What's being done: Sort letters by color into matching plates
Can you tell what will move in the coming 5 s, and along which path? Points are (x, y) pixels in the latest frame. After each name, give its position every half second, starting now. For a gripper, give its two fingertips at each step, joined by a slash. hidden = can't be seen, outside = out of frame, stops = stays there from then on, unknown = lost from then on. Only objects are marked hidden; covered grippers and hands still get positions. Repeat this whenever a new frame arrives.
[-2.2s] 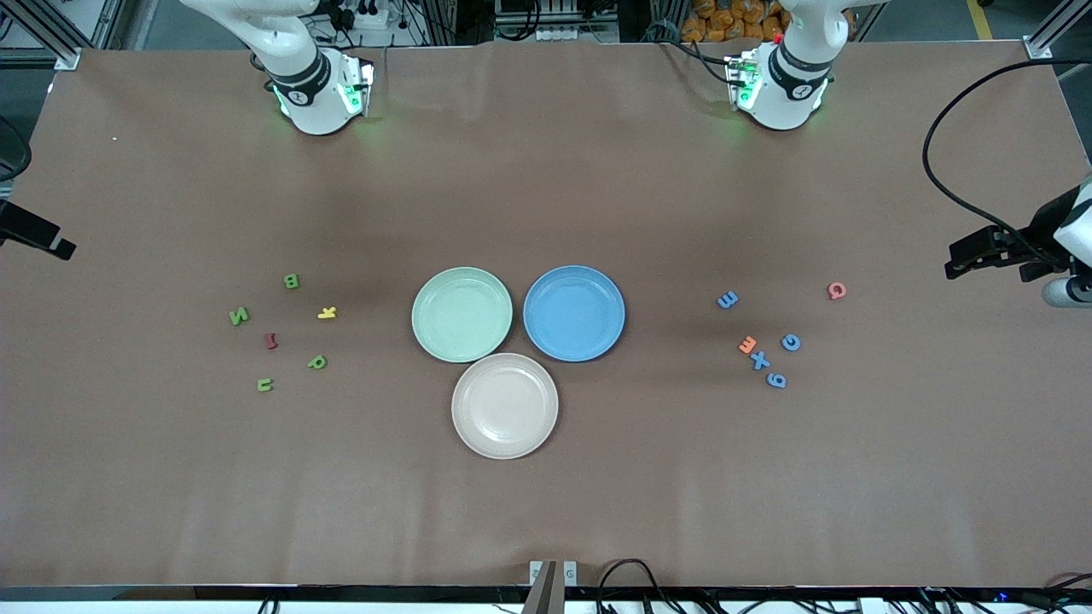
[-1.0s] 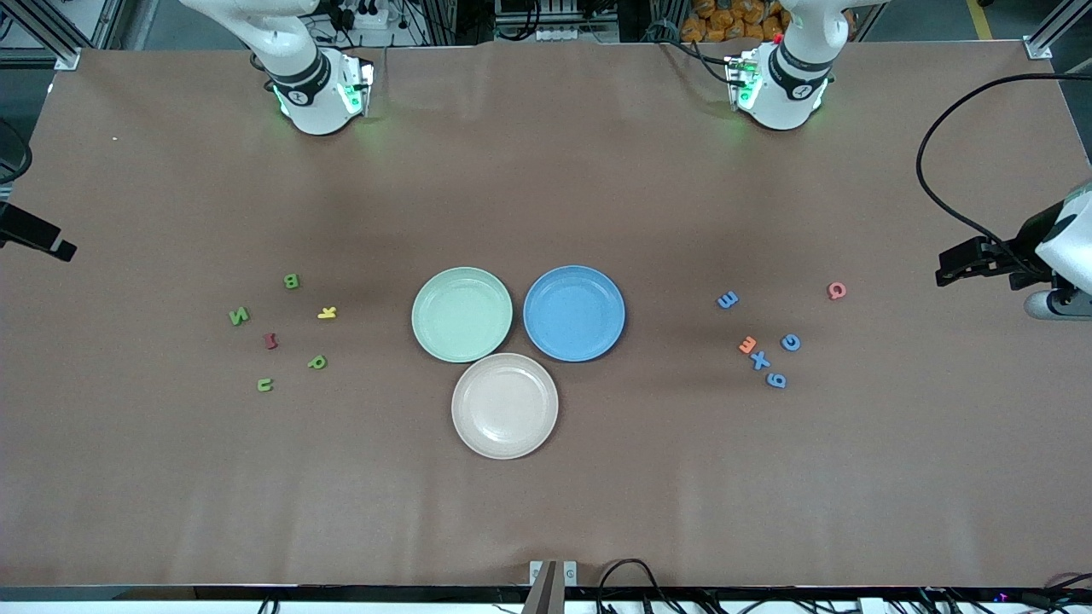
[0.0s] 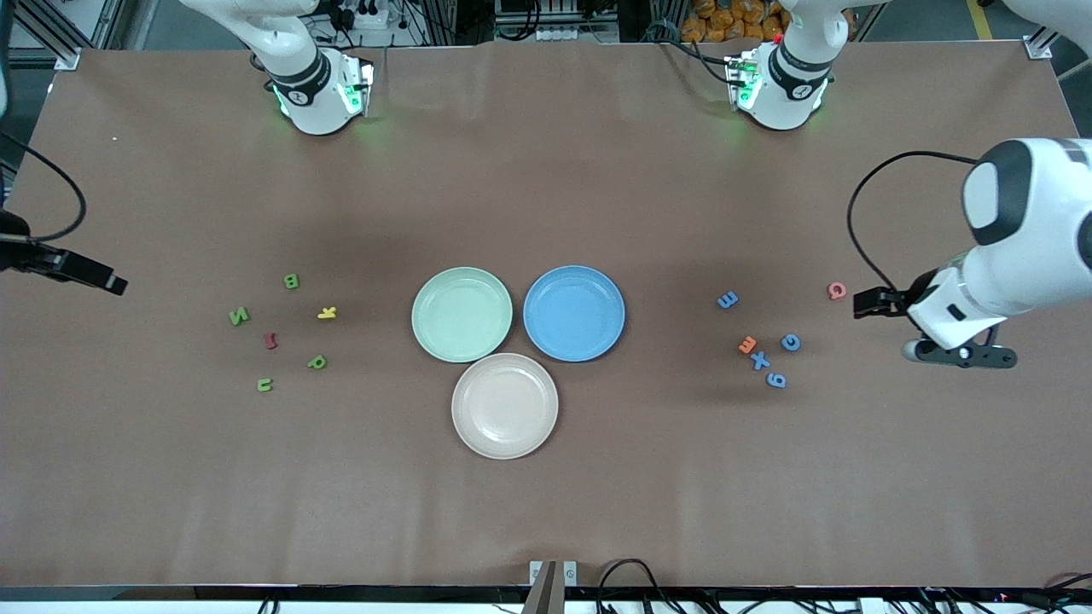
robot's left gripper: (858, 314)/(913, 319) (825, 326)/(875, 325) (797, 332)/(844, 325) (776, 341)/(820, 332) (757, 353)/(799, 340) (745, 365)/(784, 348) (746, 369)/(784, 351) (744, 371)/(773, 356) (752, 371)/(764, 364) (742, 373)/(755, 367) (700, 362)/(712, 355)
robot's right gripper: (73, 277)/(124, 289) (138, 299)/(189, 302) (204, 303)/(252, 295) (233, 302)/(279, 292) (239, 300)/(284, 288) (241, 295)/(284, 283) (245, 293)/(288, 281) (249, 293)/(292, 282) (256, 294)/(297, 284) (259, 292)/(300, 282) (264, 288)/(305, 277)

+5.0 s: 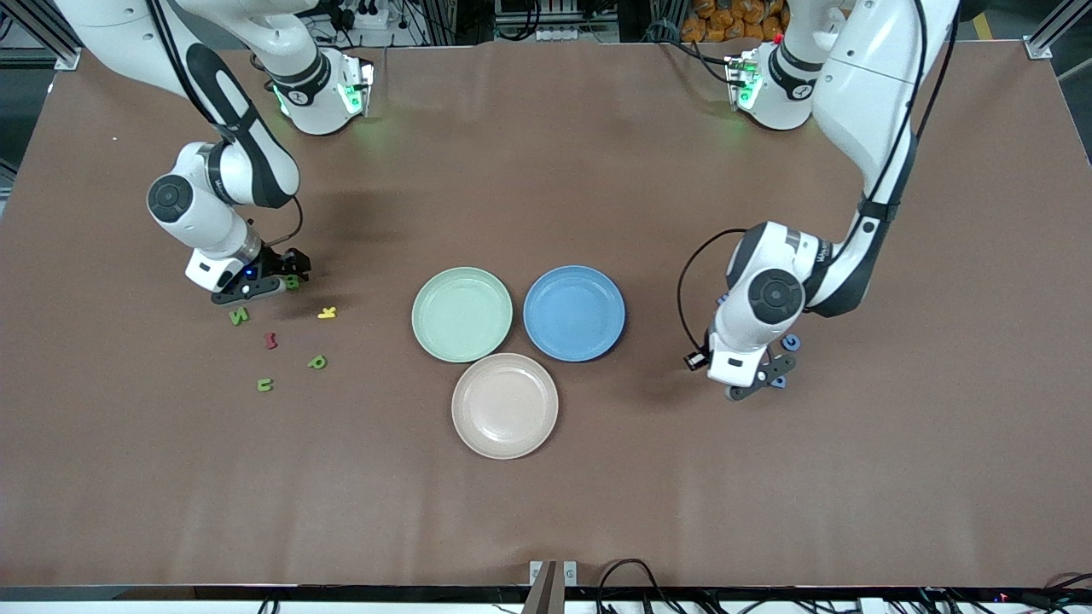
robot's left gripper: (702, 363)/(714, 355) (651, 342)/(664, 334) (628, 332)/(640, 324) (595, 320)/(607, 311) (572, 313)/(585, 305) (566, 314)/(591, 297) (597, 320)/(637, 295) (642, 335)/(684, 312) (694, 337)/(738, 317) (748, 338)/(793, 320) (783, 336)/(825, 316)
robot's right gripper: (264, 288)/(305, 277) (268, 286)/(307, 275) (274, 284)/(305, 276) (280, 285)/(299, 279) (283, 285)/(295, 281) (287, 285)/(299, 282) (290, 287)/(302, 285) (307, 291)/(319, 291) (341, 297)/(354, 298) (394, 308)/(407, 309) (436, 307)/(449, 309)

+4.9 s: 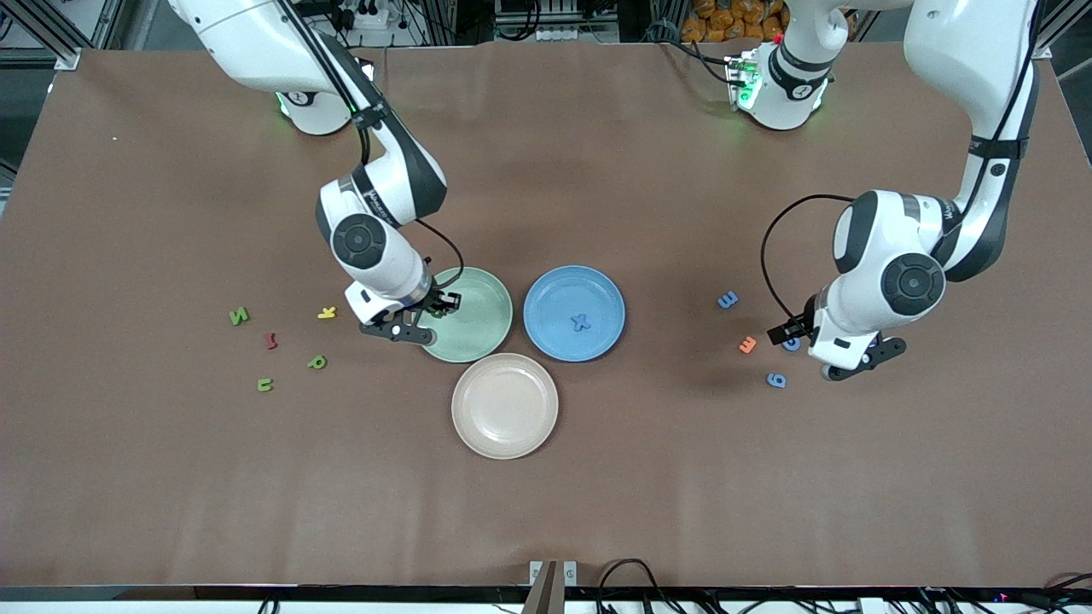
robot's left gripper: (777, 335)/(821, 315) (789, 347)/(823, 320) (783, 360)/(805, 326) (776, 358)/(798, 324) (773, 355)/(798, 324) (782, 359)/(809, 329) (784, 365)/(811, 335) (778, 363)/(806, 334) (777, 363)/(805, 334) (773, 362)/(801, 334) (777, 359)/(794, 342)
robot's right gripper: (430, 308)/(443, 310) (428, 307)/(458, 311) (390, 323)/(435, 328) (319, 347)/(363, 357) (277, 350)/(317, 368) (286, 351)/(316, 380) (299, 354)/(323, 386) (307, 349)/(330, 380) (309, 350)/(329, 378) (314, 357)/(326, 374) (315, 359)/(324, 372)

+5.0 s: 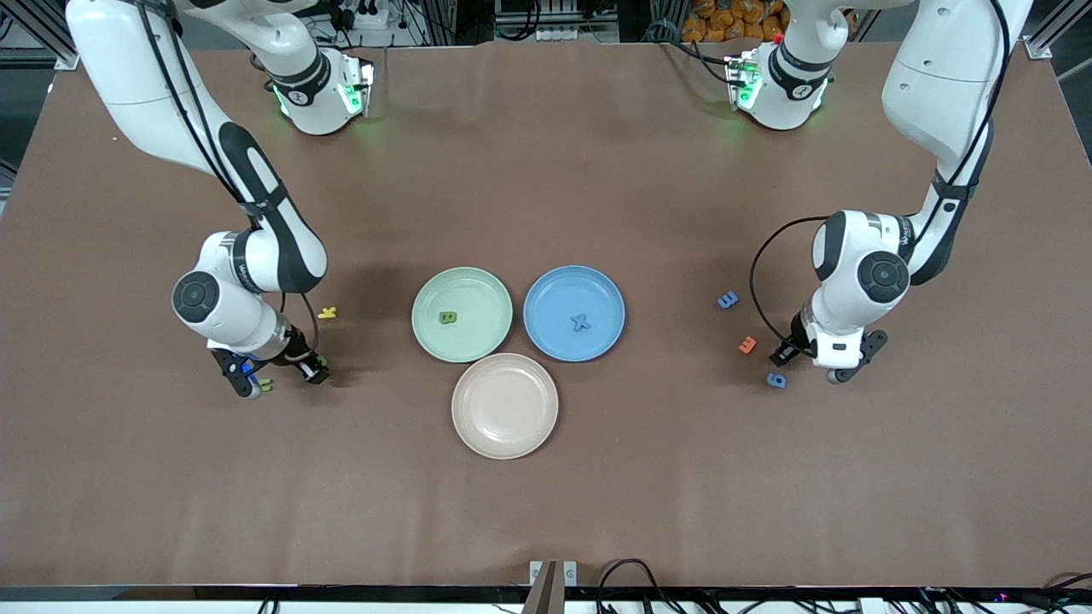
green letter P: (317, 362) (317, 362) (319, 358) hidden hidden hidden hidden hidden (454, 302) stops
robot's left gripper: (777, 360)/(795, 342) (781, 356)/(791, 346) (767, 358)/(778, 348) (742, 353)/(754, 343) (686, 335)/(699, 325) (634, 316)/(647, 306) (590, 307)/(603, 297) (582, 317)/(614, 290) (606, 325)/(640, 295) (657, 344)/(694, 316) (729, 371)/(762, 339)
robot's right gripper: (315, 359)/(324, 372) (315, 360)/(323, 369) (316, 358)/(324, 366) (311, 352)/(322, 356) (333, 338)/(345, 341) (381, 327)/(393, 332) (420, 309)/(431, 315) (444, 300)/(455, 309) (436, 291)/(467, 318) (378, 322)/(415, 346) (295, 348)/(334, 366)

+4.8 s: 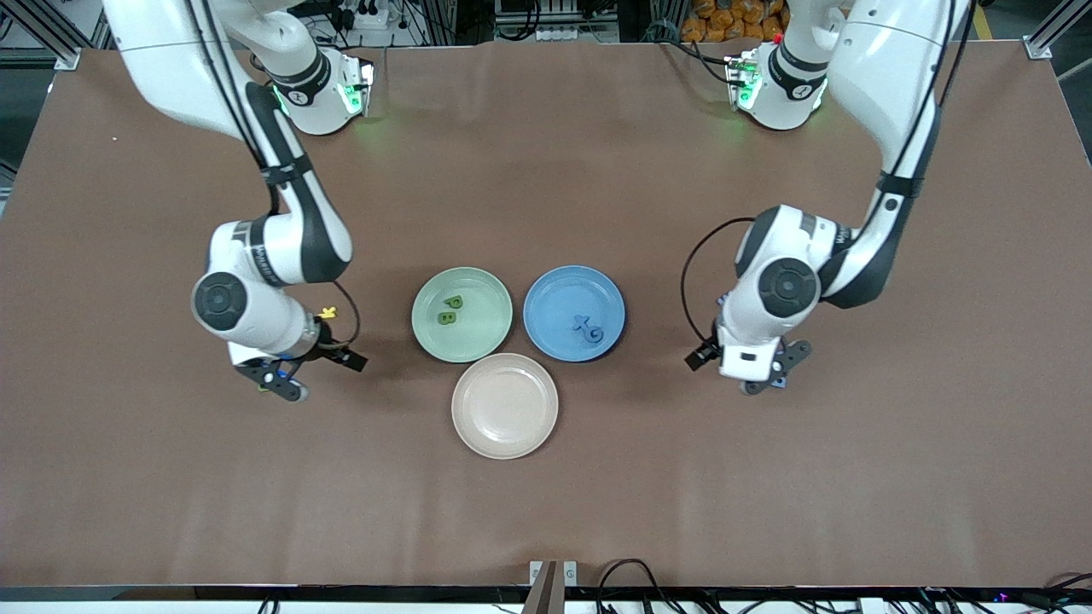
blue lowercase letter g: (776, 380) hidden (776, 380) (776, 380) (776, 380) (776, 380) (772, 385) (770, 387) (740, 386) hidden hidden
robot's left gripper: (698, 360)/(734, 332) (771, 383)/(801, 348) (774, 408)/(792, 368) (770, 413)/(785, 373) (767, 411)/(781, 371) (765, 412)/(780, 372) (765, 402)/(770, 385) (766, 400)/(770, 389) (734, 399)/(738, 388) (680, 376)/(685, 364) (619, 332)/(626, 321)
robot's right gripper: (322, 341)/(361, 362) (261, 354)/(304, 367) (225, 375)/(273, 370) (220, 386)/(268, 379) (234, 391)/(281, 383) (244, 391)/(271, 386) (247, 392)/(273, 388) (254, 392)/(273, 389) (259, 392)/(271, 390) (258, 392)/(271, 390) (254, 384)/(267, 383)

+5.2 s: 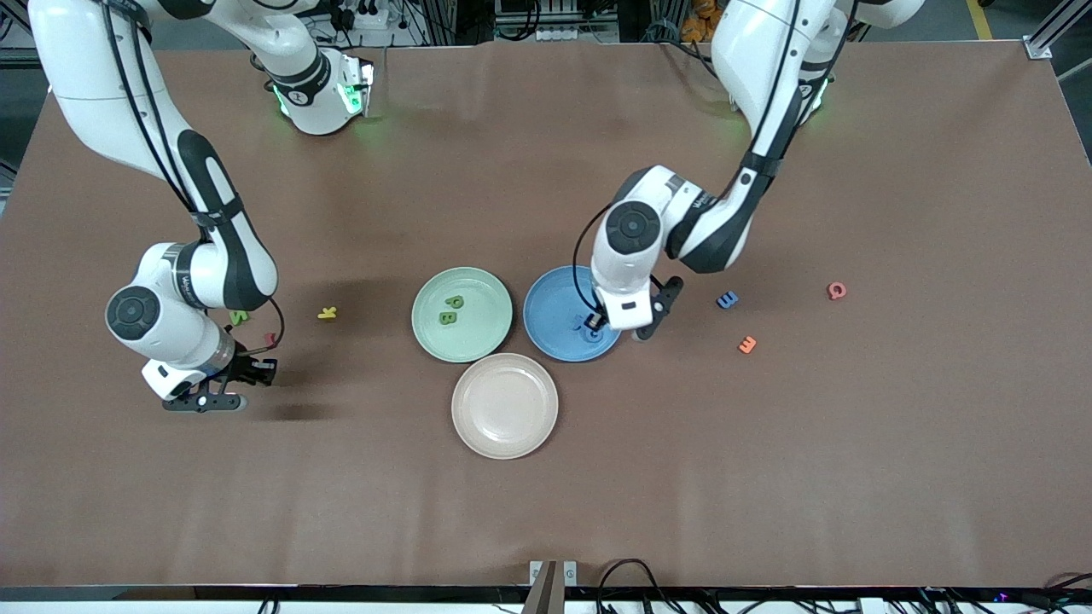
green letter U: hidden hidden hidden (407, 338) (449, 324) (471, 331) stops
robot's left gripper: (602, 319)/(609, 308) (588, 320)/(612, 294) (616, 333)/(649, 303) (663, 338)/(700, 312) (686, 328)/(726, 307) (703, 317)/(743, 300) (712, 316)/(752, 298) (714, 318)/(756, 305) (720, 320)/(764, 311) (722, 316)/(768, 314) (728, 307)/(776, 310)
robot's right gripper: (256, 381)/(269, 381) (286, 370)/(297, 373) (349, 356)/(359, 361) (400, 338)/(410, 345) (440, 319)/(449, 325) (436, 308)/(464, 325) (388, 328)/(427, 342) (299, 355)/(344, 357) (256, 361)/(303, 351) (231, 350)/(278, 334) (220, 341)/(264, 322)

